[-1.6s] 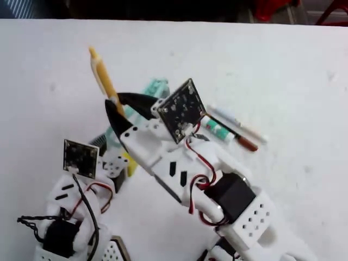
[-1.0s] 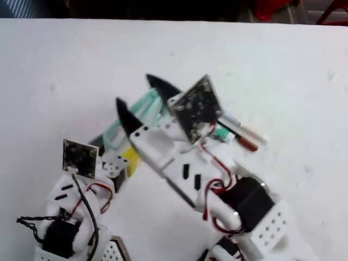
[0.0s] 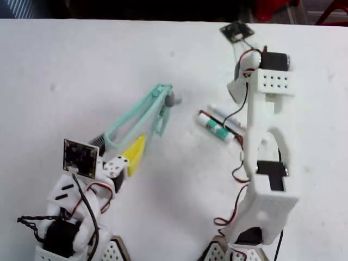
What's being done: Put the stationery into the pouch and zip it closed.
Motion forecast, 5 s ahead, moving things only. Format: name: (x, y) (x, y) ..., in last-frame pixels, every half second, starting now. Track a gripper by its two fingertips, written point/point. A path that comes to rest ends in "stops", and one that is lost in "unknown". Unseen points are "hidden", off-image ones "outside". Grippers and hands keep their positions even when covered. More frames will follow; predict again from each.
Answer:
teal mesh zipper pouch: (138, 127) (136, 125) (135, 123) (134, 123) (134, 123) (127, 123) (127, 124) (130, 125) (134, 126) stops
white pen: (238, 123) (238, 123) (238, 123) (240, 123) (241, 120) hidden (193, 80) (182, 87) (159, 60) (117, 58) (124, 82)
left gripper: (114, 132)/(120, 136) (114, 131)/(120, 135) (114, 130)/(120, 135) (114, 130)/(120, 135) (114, 130)/(120, 135) (104, 129)/(110, 133) (105, 129)/(111, 133) (110, 130)/(116, 135) (117, 133)/(123, 138) stops
right gripper: (234, 98)/(254, 90) (224, 111)/(243, 102) (221, 119)/(236, 111) (227, 118)/(235, 112) (229, 115)/(235, 110) (219, 97)/(227, 91) (181, 76)/(193, 70) (170, 85)/(184, 76) (146, 60)/(163, 54) (107, 60)/(122, 55) (114, 83)/(127, 78)

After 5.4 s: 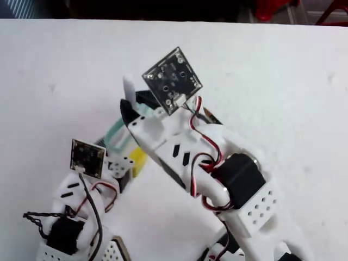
green and white glue stick: hidden hidden hidden hidden (213, 131) (213, 131) (210, 133) (208, 135) stops
right gripper: (122, 99)/(135, 92) (130, 91)/(146, 82) (139, 83)/(157, 72) (163, 82)/(183, 69) (228, 104)/(248, 95) (218, 120)/(234, 111) (216, 122)/(229, 114) (215, 125)/(224, 117) (216, 124)/(222, 119) stops

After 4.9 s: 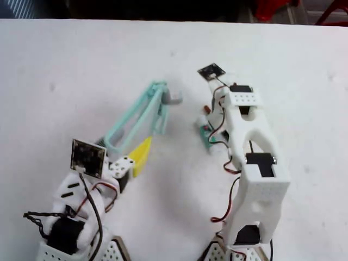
brown and black pen: (226, 133) (226, 133) (226, 133) (225, 133) (215, 103) (221, 90) (229, 90) (213, 96) (152, 86) (118, 85) hidden
right gripper: (216, 124)/(221, 120) (216, 124)/(221, 120) (216, 124)/(221, 120) (215, 123)/(220, 119) (206, 97)/(212, 92) (212, 82)/(219, 78) (221, 84)/(230, 81) (204, 94)/(215, 88) (144, 87)/(154, 79) (110, 88)/(119, 80) (114, 96)/(129, 85)

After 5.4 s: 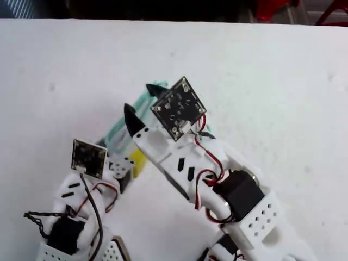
teal mesh zipper pouch: (136, 127) (136, 127) (136, 127) (136, 127) (136, 127) (134, 127) (129, 126) stops
left gripper: (119, 134)/(125, 139) (119, 134)/(125, 139) (119, 134)/(125, 139) (119, 134)/(125, 139) (119, 134)/(125, 139) (116, 133)/(122, 137) (109, 130)/(115, 134) stops
right gripper: (126, 103)/(146, 84) (126, 103)/(146, 84) (126, 103)/(146, 84) (144, 89)/(166, 72) (162, 74)/(186, 59) (180, 77)/(205, 65) (199, 105)/(221, 97) (198, 115)/(219, 108) (197, 125)/(217, 119) (200, 127)/(214, 123) (200, 127)/(214, 123)

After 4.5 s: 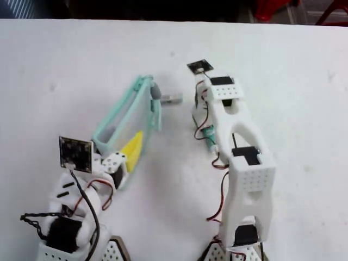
right gripper: (200, 127)/(214, 123) (200, 127)/(214, 123) (200, 127)/(214, 123) (200, 127)/(214, 123) (200, 127)/(214, 123) (200, 127)/(214, 123) (200, 128)/(213, 124) (200, 129)/(213, 125) (201, 126)/(214, 122) (203, 122)/(216, 118) (203, 120)/(216, 117)

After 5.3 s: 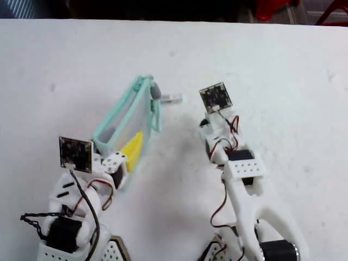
teal mesh zipper pouch: (129, 126) (134, 127) (135, 128) (136, 129) (138, 132) (138, 131) (137, 129) (136, 127) (128, 124) (115, 122) (101, 121)
green and white glue stick: hidden (212, 91) (148, 87) (129, 95) (130, 106) (123, 111) hidden hidden hidden hidden hidden
left gripper: (109, 130)/(115, 134) (116, 132)/(122, 137) (119, 133)/(125, 138) (120, 133)/(125, 138) (121, 134)/(126, 139) (121, 134)/(126, 138) (120, 133)/(125, 138) (119, 133)/(125, 138) (114, 130)/(120, 134) (99, 125)/(106, 128) (85, 120)/(92, 123)
right gripper: (203, 120)/(216, 116) (200, 83)/(216, 78) (129, 76)/(151, 65) (112, 86)/(132, 77) (114, 98)/(133, 89) (110, 109)/(130, 93) (116, 115)/(139, 93) (134, 99)/(156, 80) (183, 59)/(202, 51) (175, 83)/(186, 71) (166, 107)/(171, 90)

